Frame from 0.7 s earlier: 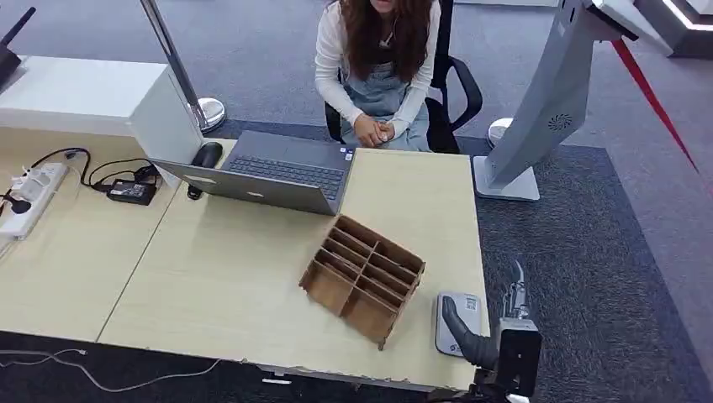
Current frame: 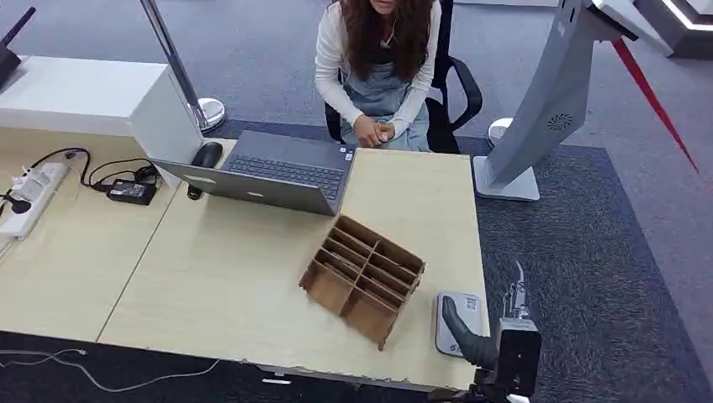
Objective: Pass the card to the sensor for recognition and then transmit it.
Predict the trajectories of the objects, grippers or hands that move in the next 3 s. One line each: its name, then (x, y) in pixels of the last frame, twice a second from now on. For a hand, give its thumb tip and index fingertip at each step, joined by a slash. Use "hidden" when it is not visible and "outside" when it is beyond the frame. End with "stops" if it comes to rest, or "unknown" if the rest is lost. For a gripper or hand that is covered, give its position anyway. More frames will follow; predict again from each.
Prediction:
robot hand: (448, 298)/(517, 262) (447, 301)/(516, 264) (447, 301)/(516, 264) (448, 301)/(517, 266) (459, 303)/(527, 268) (472, 304)/(542, 270) (457, 306)/(527, 262)

